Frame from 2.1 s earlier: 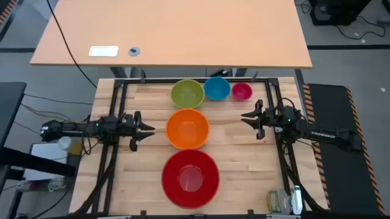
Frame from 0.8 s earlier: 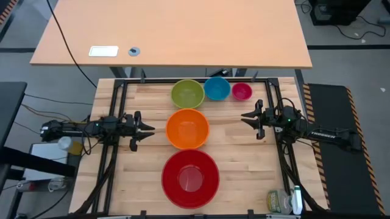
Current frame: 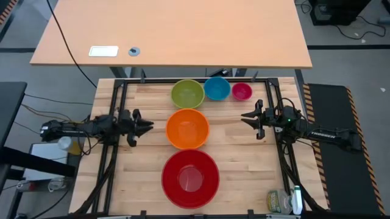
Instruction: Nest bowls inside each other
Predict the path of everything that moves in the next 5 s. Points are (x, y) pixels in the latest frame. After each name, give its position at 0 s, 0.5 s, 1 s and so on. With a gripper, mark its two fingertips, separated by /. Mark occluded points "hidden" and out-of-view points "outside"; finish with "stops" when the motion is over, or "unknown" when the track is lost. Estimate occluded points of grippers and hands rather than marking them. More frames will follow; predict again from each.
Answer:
orange bowl: (187, 129) (187, 129) (187, 129) (187, 129) (187, 129) (187, 129) (187, 129) (190, 128) (196, 128) (199, 129) (192, 148)
robot's left gripper: (153, 123)/(153, 127) (149, 116)/(148, 119) (139, 104)/(137, 107) (139, 97)/(138, 98) (157, 105)/(159, 106) (163, 112)/(167, 114) (161, 116)/(166, 118) (159, 121)/(164, 124) (161, 123)/(165, 126) (167, 116)/(169, 119) (168, 117)/(168, 120)
robot's right gripper: (241, 119)/(241, 115) (241, 119)/(241, 115) (266, 86)/(266, 84) (225, 90)/(226, 88) (207, 106)/(207, 104) (208, 111)/(210, 109) (203, 120)/(207, 115) (203, 121)/(205, 119) (209, 119)/(210, 118) (209, 114)/(209, 114) (203, 131)/(203, 131)

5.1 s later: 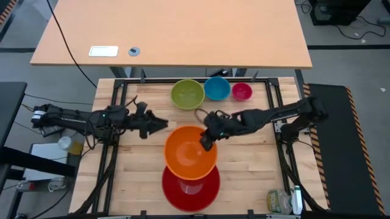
orange bowl: (190, 153) (189, 179) (190, 179) stops
robot's left gripper: (168, 123)/(168, 126) (162, 147)/(160, 152) (159, 154)/(156, 159) (160, 151)/(158, 155) (160, 149)/(158, 154) (161, 143)/(160, 148) (161, 143)/(160, 148) (163, 131)/(164, 134) (162, 115)/(165, 117) (162, 114)/(165, 116) (162, 118)/(165, 119)
robot's right gripper: (201, 135)/(202, 135) (202, 158)/(202, 158) (202, 163)/(203, 162) (201, 168)/(206, 162) (204, 167)/(210, 160) (207, 156)/(214, 149) (200, 134)/(208, 128) (190, 105)/(196, 99) (199, 99)/(205, 96) (197, 105)/(204, 104) (195, 104)/(200, 104)

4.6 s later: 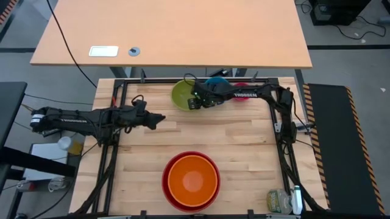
green bowl: (188, 95) (185, 100) (182, 106) (178, 114) (178, 131) (181, 153) (190, 173) (193, 179) stops
robot's left gripper: (162, 115)/(165, 117) (162, 118)/(165, 120) (163, 121)/(166, 122) (159, 132)/(160, 136) (157, 139)/(154, 144) (152, 143)/(147, 149) (161, 141)/(158, 147) (167, 142)/(166, 148) (167, 142)/(166, 148) (169, 136)/(169, 142) (170, 132)/(171, 137)
robot's right gripper: (196, 105)/(203, 104) (196, 104)/(201, 104) (198, 104)/(198, 104) (193, 107)/(193, 107) (188, 112)/(189, 112) (192, 141)/(192, 141) (200, 157)/(201, 157) (201, 165)/(203, 162) (207, 160)/(210, 155) (205, 141)/(211, 134) (208, 111)/(214, 104)

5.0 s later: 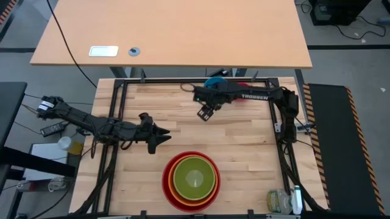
blue bowl: (217, 89) (217, 89) (217, 89) (216, 89) (214, 89) (209, 94) (204, 103) (202, 110) (201, 114) (203, 115) (196, 119)
robot's left gripper: (170, 132)/(171, 137) (170, 127)/(172, 131) (170, 119)/(172, 123) (169, 111)/(172, 116) (167, 107)/(171, 110) (168, 108)/(171, 112) (166, 112)/(171, 117) (167, 127)/(170, 133) stops
robot's right gripper: (208, 111)/(214, 104) (216, 91)/(223, 87) (225, 88)/(231, 85) (223, 85)/(229, 83) (224, 84)/(225, 84) (221, 89)/(221, 89) (209, 98)/(209, 98) (206, 106)/(206, 106) (210, 109)/(213, 107) (212, 113)/(214, 112) (203, 112)/(203, 112)

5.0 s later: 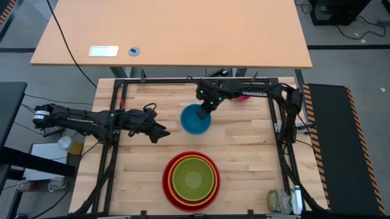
blue bowl: (196, 119) (185, 144) (191, 161) (194, 174) (194, 178) stops
robot's left gripper: (166, 128)/(170, 134) (164, 129)/(164, 135) (162, 133)/(160, 140) (165, 132)/(167, 141) (164, 140)/(167, 148) (163, 144)/(165, 153) (162, 146)/(164, 155) (162, 146)/(164, 155) (163, 143)/(165, 151) (164, 138)/(167, 146) (164, 134)/(168, 142)
robot's right gripper: (203, 112)/(203, 112) (188, 133)/(188, 133) (191, 156)/(191, 156) (197, 163)/(197, 163) (198, 170)/(199, 165) (201, 164)/(204, 158) (211, 143)/(215, 138) (220, 131)/(224, 128) (235, 110)/(240, 111) (244, 98)/(247, 102) (248, 96)/(250, 99)

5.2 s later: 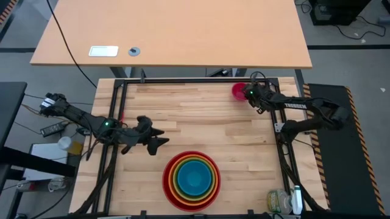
small pink bowl: (241, 92) (237, 93) (229, 99) (219, 117) (210, 132) (194, 149) (194, 174) (195, 179) stops
robot's left gripper: (164, 132)/(169, 139) (164, 132)/(169, 139) (164, 130)/(169, 137) (166, 128)/(171, 135) (166, 127)/(171, 134) (165, 127)/(170, 134) (166, 133)/(170, 140) (167, 140)/(169, 148) (161, 143)/(163, 153) (151, 128)/(152, 138) (151, 114)/(154, 123)
robot's right gripper: (247, 96)/(248, 98) (243, 99)/(243, 99) (235, 102)/(235, 102) (226, 117)/(226, 117) (217, 128)/(217, 127) (200, 139)/(200, 139) (196, 163)/(196, 162) (196, 171)/(197, 167) (197, 162)/(198, 156) (199, 139)/(201, 133) (218, 129)/(220, 124)

